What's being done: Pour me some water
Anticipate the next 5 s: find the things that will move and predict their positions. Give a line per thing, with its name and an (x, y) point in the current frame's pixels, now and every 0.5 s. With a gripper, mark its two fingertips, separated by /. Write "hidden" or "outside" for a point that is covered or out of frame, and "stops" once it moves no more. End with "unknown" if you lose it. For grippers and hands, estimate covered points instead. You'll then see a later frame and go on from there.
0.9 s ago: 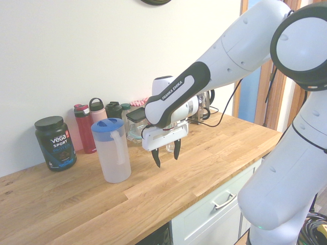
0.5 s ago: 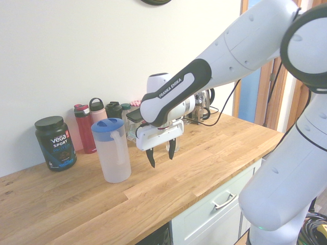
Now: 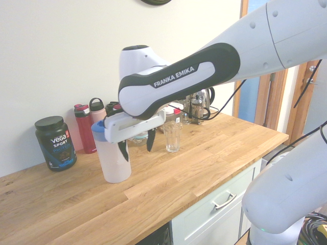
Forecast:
translucent pitcher with blue lid: (112, 151) (112, 151) (112, 151) (112, 151) (111, 151) (109, 151) (118, 139) (141, 114) (164, 104) (183, 98) (196, 100)
white gripper with black fingers: (128, 161)/(149, 152) (110, 158)/(132, 149) (107, 156)/(127, 148) (110, 155)/(125, 148) (113, 153)/(122, 146) (115, 151)/(124, 144) (126, 135)/(132, 129) (154, 106)/(157, 103) (177, 96)/(179, 94) (198, 90)/(199, 89) (210, 99)/(211, 97)

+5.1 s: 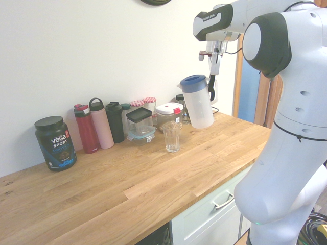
translucent pitcher with blue lid: (198, 101) (197, 116) (195, 121) (198, 119) (197, 118) (199, 112) (199, 111) (198, 104) (197, 96) (166, 103) (129, 111)
white gripper with black fingers: (211, 101)/(212, 99) (210, 113)/(211, 110) (208, 117)/(209, 114) (209, 114)/(211, 111) (208, 112)/(210, 110) (209, 105)/(212, 103) (209, 103)/(212, 102) (210, 97)/(212, 95) (211, 92)/(213, 89) (180, 97)/(183, 93) (142, 108)/(147, 104)

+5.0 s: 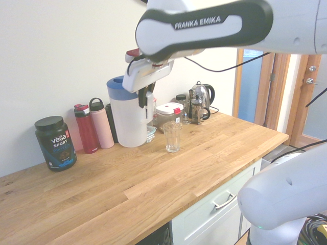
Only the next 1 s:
translucent pitcher with blue lid: (129, 111) (101, 138) (98, 152)
white gripper with black fingers: (142, 108)/(147, 104) (112, 138)/(117, 133) (105, 150)/(109, 145)

